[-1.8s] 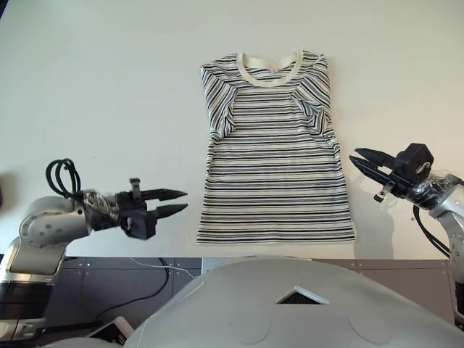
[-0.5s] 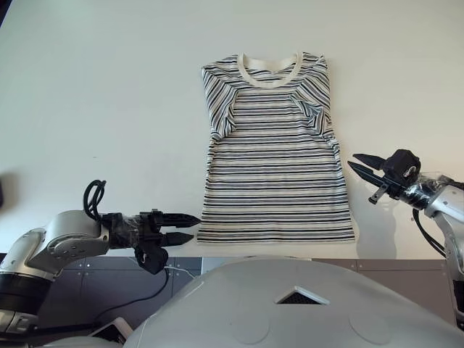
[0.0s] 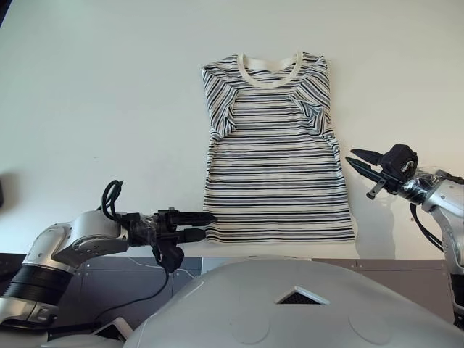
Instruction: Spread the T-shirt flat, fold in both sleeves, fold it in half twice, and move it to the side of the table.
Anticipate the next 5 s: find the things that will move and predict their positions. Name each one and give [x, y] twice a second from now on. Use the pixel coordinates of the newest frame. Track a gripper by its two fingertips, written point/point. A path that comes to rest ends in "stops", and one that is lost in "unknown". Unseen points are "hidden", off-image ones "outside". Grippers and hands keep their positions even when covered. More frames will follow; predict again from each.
striped T-shirt: [273, 152] [273, 152] [273, 152] [273, 152] [273, 152] [273, 155] [272, 158] [271, 158] [271, 159] [271, 149] [276, 122]
left gripper: [218, 219]/[213, 233] [217, 212]/[213, 228] [213, 223]/[210, 236] [211, 226]/[209, 233] [218, 231]/[216, 235] [218, 235]/[216, 239] [214, 239]/[212, 242] [208, 237]/[207, 240] [203, 225]/[202, 229] [190, 196]/[189, 201] [187, 98]/[187, 102]
right gripper: [350, 151]/[345, 157] [345, 152]/[340, 158] [344, 157]/[338, 163] [342, 157]/[337, 163] [355, 173]/[350, 180] [355, 215]/[356, 226] [347, 232]/[351, 242] [340, 231]/[345, 240] [348, 221]/[351, 230] [366, 185]/[367, 192] [365, 74]/[362, 81]

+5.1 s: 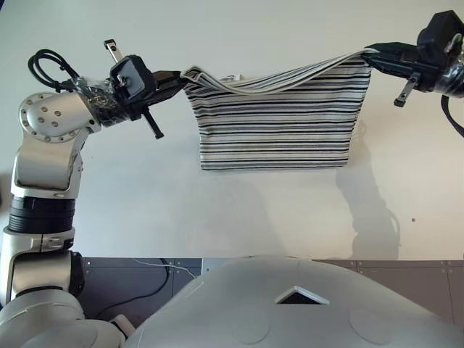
striped T-shirt: [277, 116] [271, 106] [271, 115] [264, 110] [265, 116] [276, 144] [268, 143] [264, 140] stops
left gripper: [188, 75]/[188, 79] [199, 69]/[200, 72] [212, 87]/[213, 91] [200, 69]/[202, 79] [193, 62]/[196, 73] [213, 101]/[216, 117] [224, 97]/[224, 115] [204, 139]/[203, 156] [211, 177]/[208, 194] [227, 183]/[223, 198] [230, 184]/[225, 195]
right gripper: [364, 49]/[360, 55] [336, 39]/[331, 46] [334, 51]/[326, 60] [326, 62]/[316, 71] [321, 69]/[306, 104] [312, 141]/[320, 173] [294, 143]/[300, 178] [341, 155]/[332, 194] [359, 144]/[343, 182] [355, 138]/[339, 176] [347, 145]/[336, 181]

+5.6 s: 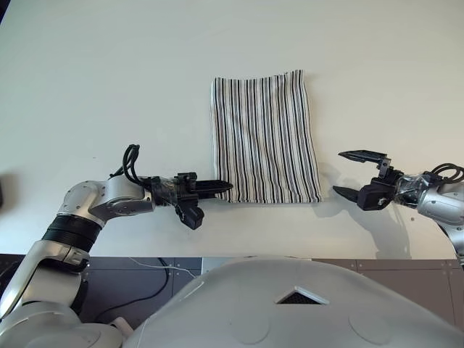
striped T-shirt: [265, 139] [265, 139] [265, 140] [266, 143] [266, 144] [268, 152] [269, 159] [275, 160] [279, 151] [277, 144] [279, 137]
left gripper: [233, 186]/[228, 192] [234, 187]/[228, 192] [233, 185]/[228, 191] [233, 185]/[228, 191] [232, 186]/[227, 192] [229, 194]/[224, 200] [227, 201]/[221, 208] [223, 178]/[220, 186] [229, 136]/[233, 143] [232, 120]/[238, 127] [225, 109]/[233, 118]
right gripper: [338, 154]/[332, 187] [305, 151]/[311, 173] [297, 169]/[308, 186] [295, 178]/[306, 192] [296, 187]/[305, 195] [301, 197]/[310, 204] [306, 206]/[315, 212] [324, 179]/[327, 187] [325, 130]/[319, 139] [315, 114]/[306, 123] [315, 91]/[305, 102]

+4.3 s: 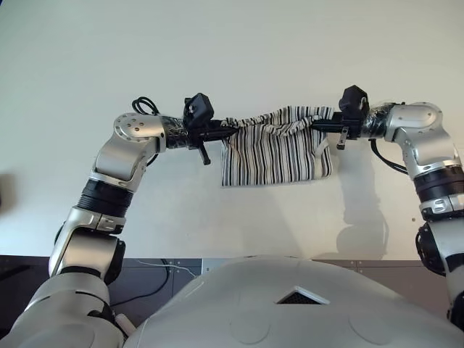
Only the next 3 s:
striped T-shirt: [278, 147] [276, 139] [282, 135] [306, 125] [378, 128] [463, 139] [463, 136]
left gripper: [234, 125]/[239, 130] [230, 113]/[237, 122] [218, 104]/[227, 112] [228, 96]/[235, 106] [231, 85]/[238, 96] [223, 58]/[233, 70] [216, 32]/[229, 43]
right gripper: [318, 118]/[310, 126] [310, 108]/[299, 118] [324, 65]/[314, 78] [319, 93]/[311, 104] [316, 109]/[309, 120] outside outside

